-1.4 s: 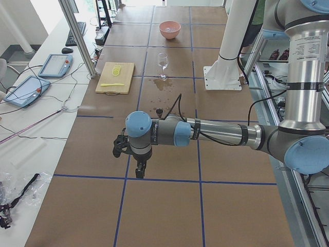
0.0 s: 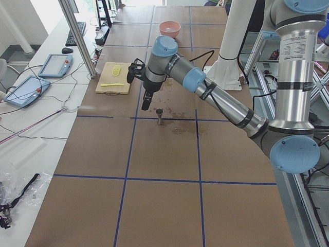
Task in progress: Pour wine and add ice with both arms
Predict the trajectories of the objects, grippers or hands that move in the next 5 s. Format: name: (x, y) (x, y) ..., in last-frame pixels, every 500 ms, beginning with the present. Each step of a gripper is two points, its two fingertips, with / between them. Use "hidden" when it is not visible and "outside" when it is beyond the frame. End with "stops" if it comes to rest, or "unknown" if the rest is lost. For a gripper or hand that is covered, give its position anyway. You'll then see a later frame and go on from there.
robot's left gripper: (143, 111)/(147, 96) (156, 99)/(158, 86) (167, 103)/(167, 90) (177, 107)/(175, 95) (176, 115)/(174, 103) (171, 118)/(169, 106) (167, 120)/(165, 109) (165, 122)/(163, 111) (163, 122)/(162, 112) (161, 122)/(159, 111) (159, 122)/(157, 112)
robot's right gripper: (163, 1)/outside (163, 1)/outside (162, 0)/outside (160, 2)/outside (160, 5)/(162, 2) (161, 9)/(164, 6) (162, 11)/(165, 8) stops

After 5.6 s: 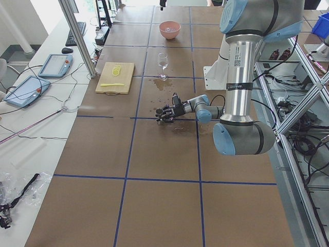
steel jigger: (160, 116) (157, 112) (154, 103) (152, 93) (150, 83) (150, 71) (152, 57) (157, 56) (162, 55) stops
robot's left gripper: (157, 121)/(156, 115) (154, 116)/(153, 114) (150, 108)/(150, 105) (148, 96)/(148, 94) (145, 87)/(145, 84) (146, 73)/(146, 71) (148, 62)/(149, 60) (153, 59)/(154, 58) (158, 59)/(159, 57) stops
robot's right gripper: (163, 12)/(165, 9) (163, 12)/(165, 9) (164, 15)/(166, 11) (167, 19)/(168, 14) (169, 20)/(171, 15) (171, 22)/(172, 17) (171, 23)/(172, 18) (171, 24)/(172, 20) (170, 25)/(171, 21) stops

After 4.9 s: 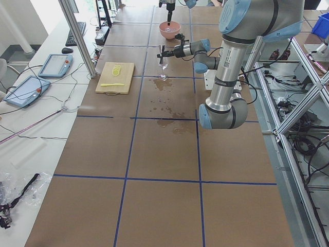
steel jigger: (161, 55) (161, 55) (161, 55) (161, 55) (161, 56) (161, 57) (161, 56) (161, 56) (160, 59) (160, 63) (160, 72)
robot's left gripper: (158, 57)/(159, 57) (157, 57)/(158, 58) (157, 57)/(158, 58) (156, 57)/(157, 58) (156, 57)/(157, 59) (156, 58)/(157, 60) (156, 57)/(157, 59) (156, 56)/(157, 58) (156, 58)/(157, 59) (155, 64)/(156, 64) (156, 73)/(157, 73)

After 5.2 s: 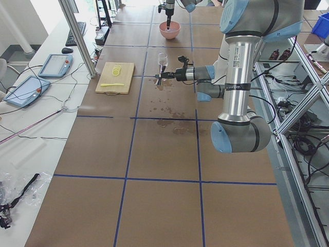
steel jigger: (160, 75) (161, 79) (161, 83) (161, 87) (161, 91) (162, 98) (162, 106) (163, 110) (164, 112) stops
robot's left gripper: (156, 76)/(157, 77) (156, 81)/(157, 81) (156, 84)/(157, 84) (156, 85)/(157, 85) (156, 90)/(158, 89) (158, 101)/(159, 99) (159, 108)/(159, 106) (158, 115)/(159, 113) (159, 116)/(160, 113) stops
robot's right gripper: (169, 31)/(170, 25) (169, 32)/(170, 27) (169, 33)/(169, 29) (169, 32)/(169, 30) (168, 28)/(169, 27) (167, 23)/(167, 21) (167, 18)/(167, 17) (165, 16)/(166, 16) (164, 16)/(165, 16) (163, 17)/(163, 17) (162, 18)/(162, 18)

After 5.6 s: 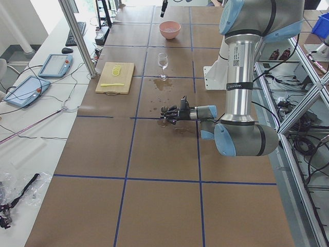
robot's left gripper: (161, 117)/(161, 114) (161, 117)/(161, 114) (161, 119)/(162, 113) (163, 121)/(165, 110) (165, 122)/(168, 111) (171, 124)/(174, 113) (178, 123)/(183, 112) (185, 125)/(190, 113) (187, 121)/(191, 109) (187, 117)/(191, 105) (186, 111)/(189, 99)
robot's right gripper: (162, 19)/(163, 19) (163, 20)/(163, 20) (163, 22)/(163, 22) (163, 26)/(163, 26) (164, 27)/(164, 27) (164, 28)/(164, 28) (162, 32)/(162, 32) (161, 41)/(161, 41) (163, 48)/(162, 48) (164, 52)/(164, 52) (164, 53)/(164, 52)

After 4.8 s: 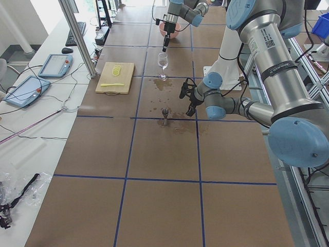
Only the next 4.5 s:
robot's left gripper: (187, 114)/(191, 102) (186, 108)/(189, 95) (184, 105)/(187, 92) (164, 99)/(169, 87) (141, 93)/(148, 83) (125, 108)/(134, 96) (122, 140)/(130, 125) (139, 167)/(145, 149) (144, 177)/(148, 159) (136, 170)/(139, 152)
robot's right gripper: (164, 53)/(164, 53) (164, 53)/(164, 51) (163, 51)/(163, 49) (157, 43)/(157, 40) (151, 32)/(151, 28) (147, 22)/(146, 17) (149, 11)/(147, 7) (157, 4)/outside (159, 3)/outside (160, 0)/outside

